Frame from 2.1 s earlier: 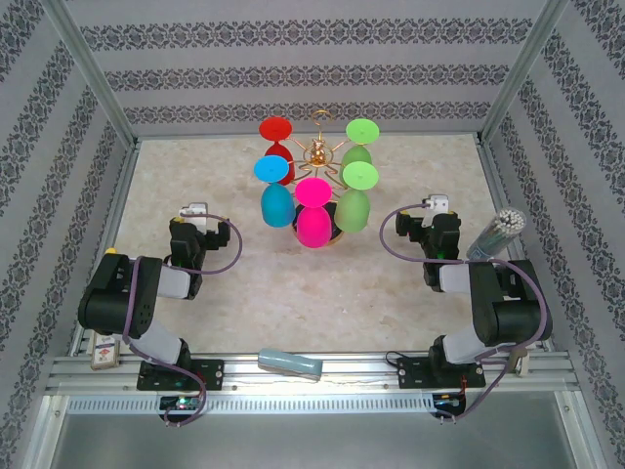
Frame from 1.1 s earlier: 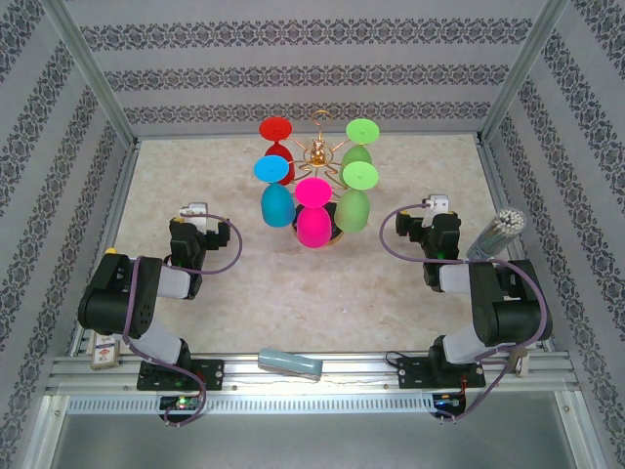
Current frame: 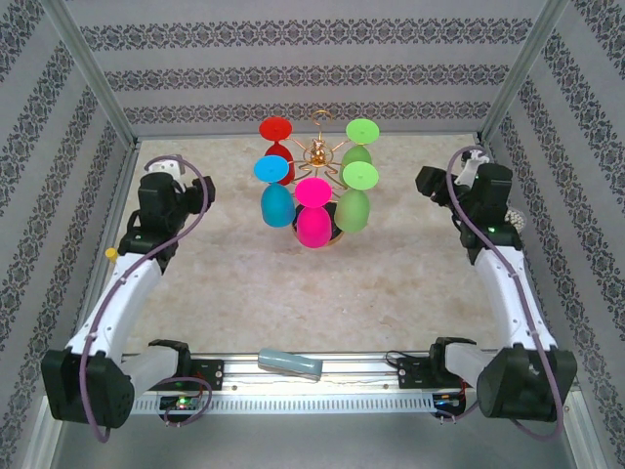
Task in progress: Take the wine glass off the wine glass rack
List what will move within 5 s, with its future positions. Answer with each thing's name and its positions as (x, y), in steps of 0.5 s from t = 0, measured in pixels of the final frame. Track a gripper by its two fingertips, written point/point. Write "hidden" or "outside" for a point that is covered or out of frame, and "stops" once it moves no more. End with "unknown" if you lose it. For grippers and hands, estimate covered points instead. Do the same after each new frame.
green plastic wine glass: (355, 197) (355, 197) (355, 197) (355, 197) (355, 197) (359, 194) (363, 189) (362, 190) (359, 185) stops
robot's left gripper: (183, 184)/(206, 180) (201, 194)/(219, 193) (219, 209)/(237, 211) (221, 209)/(240, 212) (219, 208)/(238, 210) (219, 208)/(237, 210) (220, 205)/(238, 207) (222, 202)/(240, 205) (230, 204)/(248, 208) (238, 207)/(255, 214) (236, 205)/(254, 211)
robot's right gripper: (423, 171)/(443, 179) (401, 181)/(409, 187) (378, 183)/(383, 188) (376, 178)/(381, 183) (373, 175)/(377, 180) (371, 177)/(373, 179) (373, 178)/(373, 178) (372, 179)/(372, 179) (373, 171)/(373, 171) (371, 166)/(371, 166) (366, 162)/(366, 163)

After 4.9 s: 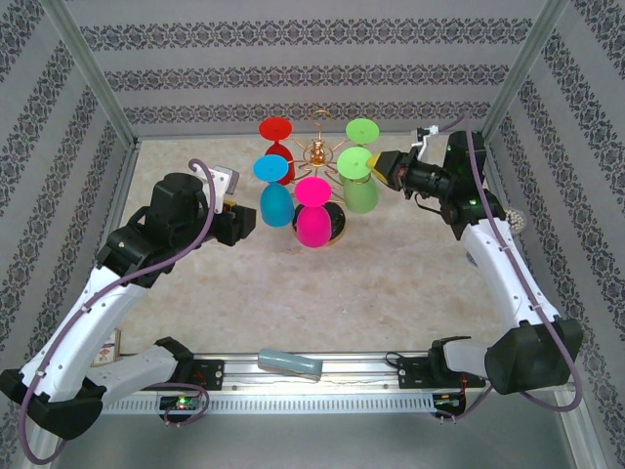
green plastic wine glass: (358, 181) (354, 183) (351, 186) (347, 187) (343, 184) (345, 194) (349, 208) (353, 222) (352, 244) (334, 269) (314, 293)
robot's left gripper: (237, 206)/(254, 212) (233, 203)/(251, 209) (232, 204)/(250, 210) (232, 203)/(250, 210) (232, 202)/(249, 209) (231, 202)/(249, 209) (231, 203)/(249, 209) (242, 210)/(258, 216) (253, 239)/(268, 246) (251, 265)/(266, 269) (241, 279)/(258, 279)
robot's right gripper: (368, 163)/(368, 163) (365, 163)/(365, 163) (364, 166)/(364, 167) (361, 167)/(361, 167) (359, 160)/(359, 160) (358, 163)/(358, 163) (361, 176)/(361, 176) (369, 201)/(369, 201) (367, 228)/(367, 228) (343, 263)/(343, 263) (315, 295)/(316, 295)

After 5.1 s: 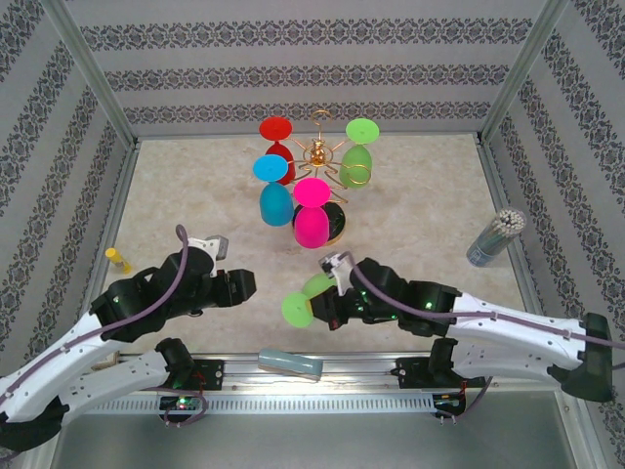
green plastic wine glass: (309, 299) (285, 296) (272, 285) (270, 273) (271, 267) (271, 266) (277, 265) (292, 268) (300, 268) (305, 269) (310, 270)
robot's left gripper: (238, 282)/(255, 281) (229, 294)/(246, 289) (224, 304)/(242, 298) (230, 309)/(247, 301) (241, 306)/(254, 298) (244, 304)/(254, 297) (246, 301)/(253, 295) (255, 295)/(255, 295) (262, 290)/(262, 289) (271, 283)/(271, 283) (275, 285)/(276, 284)
robot's right gripper: (308, 304)/(308, 304) (275, 317)/(275, 317) (261, 315)/(261, 315) (254, 311)/(254, 310) (255, 306)/(255, 305) (255, 307)/(255, 307) (257, 307)/(257, 307) (259, 309)/(259, 308) (262, 310)/(265, 305) (266, 299)/(275, 288) (307, 257)/(318, 250)

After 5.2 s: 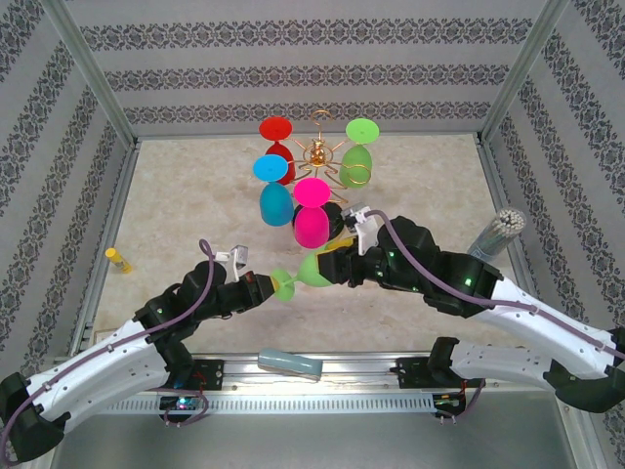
green plastic wine glass: (312, 271) (312, 269) (313, 269) (319, 268) (333, 267) (351, 264) (358, 257) (358, 252) stops
robot's left gripper: (277, 284)/(277, 284) (279, 283)/(279, 283) (279, 283)/(280, 283) (278, 282)/(282, 281) (269, 279)/(279, 275) (250, 268)/(264, 266) (253, 264)/(267, 265) (249, 261)/(264, 261) stops
robot's right gripper: (316, 257)/(329, 250) (320, 262)/(332, 256) (319, 264)/(320, 263) (320, 265)/(320, 265) (332, 265)/(332, 265) (347, 267)/(347, 267) (352, 256)/(353, 256) (350, 252)/(350, 252) (349, 249)/(350, 249) (344, 248)/(353, 246) (345, 241)/(359, 237)

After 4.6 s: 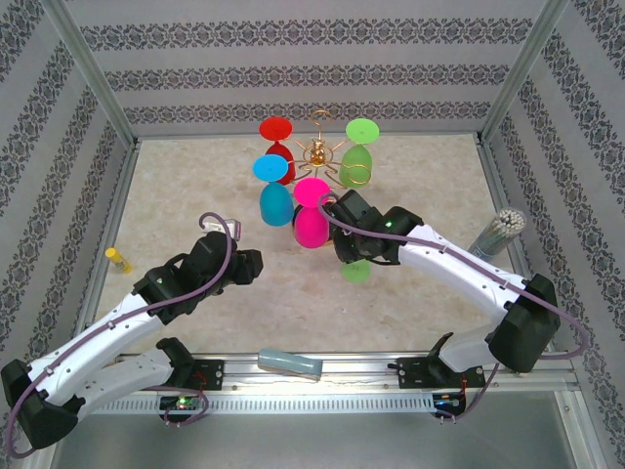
robot's left gripper: (243, 258)/(258, 257) (247, 255)/(263, 256) (247, 230)/(264, 231) (253, 220)/(269, 220) (241, 194)/(259, 193) (243, 209)/(263, 207) (243, 206)/(263, 205) (240, 200)/(260, 199) (239, 197)/(259, 196) stops
robot's right gripper: (344, 248)/(353, 245) (349, 240)/(363, 236) (362, 222)/(376, 223) (342, 208)/(356, 211) (345, 200)/(358, 203) (339, 205)/(350, 208) (324, 199)/(335, 203) (320, 186)/(331, 190) stops

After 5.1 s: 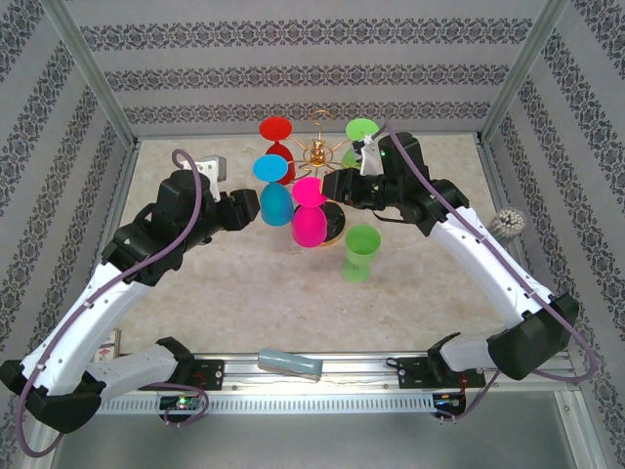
robot's left gripper: (234, 198)/(254, 197) (232, 199)/(252, 197) (231, 198)/(251, 196) (230, 198)/(250, 196) (254, 201)/(268, 200) (279, 197)/(284, 197) (287, 194)/(292, 194) (288, 194)/(293, 194) (290, 194)/(295, 193) stops

